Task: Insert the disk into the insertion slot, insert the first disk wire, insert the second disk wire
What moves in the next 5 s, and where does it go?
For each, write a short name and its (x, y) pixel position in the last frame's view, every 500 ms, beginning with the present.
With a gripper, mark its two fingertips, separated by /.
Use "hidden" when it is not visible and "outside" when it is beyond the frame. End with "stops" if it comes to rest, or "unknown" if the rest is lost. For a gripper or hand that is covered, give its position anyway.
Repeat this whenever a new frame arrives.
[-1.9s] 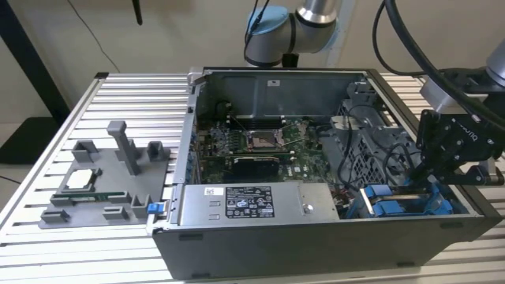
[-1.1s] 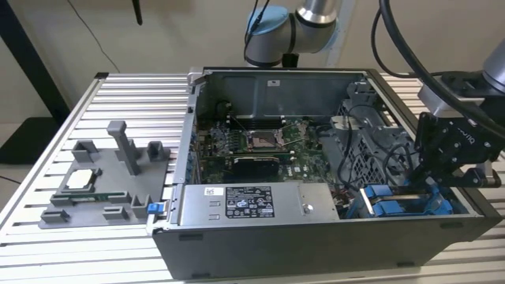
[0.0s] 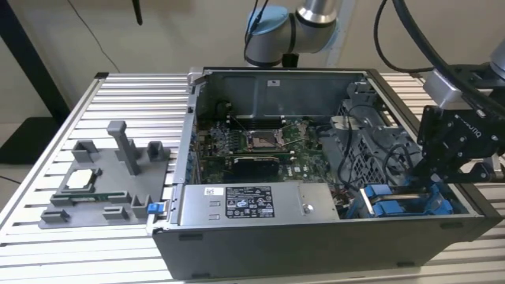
gripper: (410, 153)/(442, 201) (414, 148)/(447, 196) (417, 143)/(452, 191) (420, 142)/(455, 189) (425, 141)/(462, 189) (433, 141)/(471, 188) (436, 139)/(474, 186) (435, 138)/(470, 185) (436, 138)/(467, 185) (437, 138)/(463, 185) (439, 139)/(459, 182)

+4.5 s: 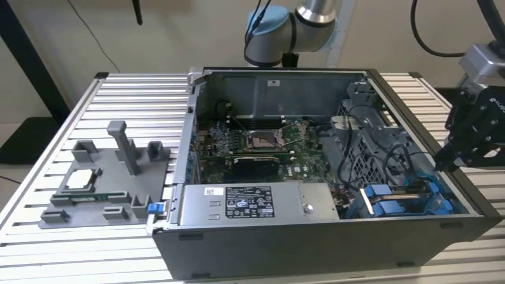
black disk cable: (407, 159) (407, 158) (407, 158) (407, 157) (408, 155) (407, 151) (401, 149) (396, 147) (390, 146) (387, 146) (384, 145)
gripper: (437, 138)/(463, 185) (439, 139)/(459, 182) (442, 163)/(442, 163) (442, 163)/(442, 163) (445, 160)/(445, 160) (445, 155)/(445, 155) (438, 153)/(438, 153) (429, 152)/(429, 152) (422, 150)/(422, 150) (414, 149)/(414, 149) (406, 150)/(406, 150)

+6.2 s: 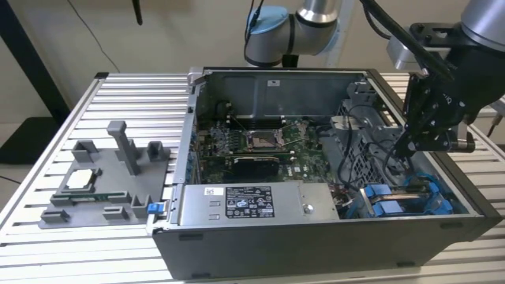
black disk cable: (377, 144) (377, 144) (377, 144) (377, 146) (377, 148) (377, 149) (378, 151) (380, 154) (381, 156) stops
gripper: (402, 152)/(402, 152) (402, 152)/(402, 152) (402, 152)/(402, 152) (401, 154)/(401, 154) (401, 157)/(401, 157) (401, 162)/(401, 162) (403, 168)/(403, 168) (405, 174)/(405, 174) (409, 178)/(409, 178) stops

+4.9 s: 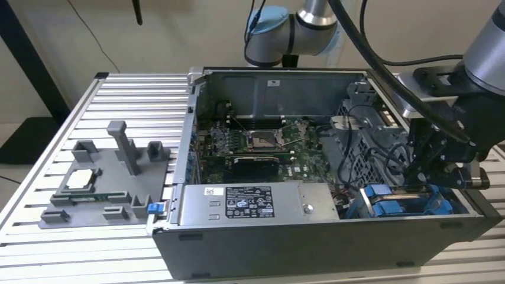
gripper: (412, 179)/(412, 179) (410, 182)/(410, 182) (408, 181)/(408, 181) (407, 181)/(407, 181) (408, 182)/(408, 182) (408, 182)/(408, 182) (407, 184)/(407, 184) (405, 186)/(405, 186) (401, 152)/(428, 203) (408, 142)/(436, 193) (414, 131)/(445, 183)

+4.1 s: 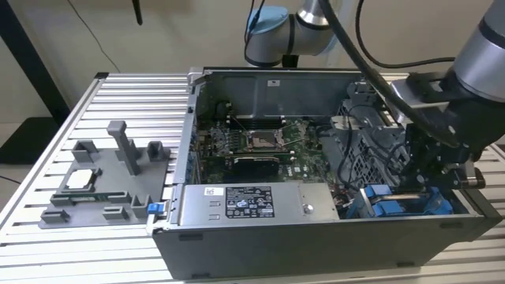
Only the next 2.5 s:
gripper: (402, 150)/(429, 201) (409, 140)/(438, 191) (416, 129)/(447, 181) (420, 122)/(453, 174) (422, 119)/(456, 171) (423, 118)/(457, 170)

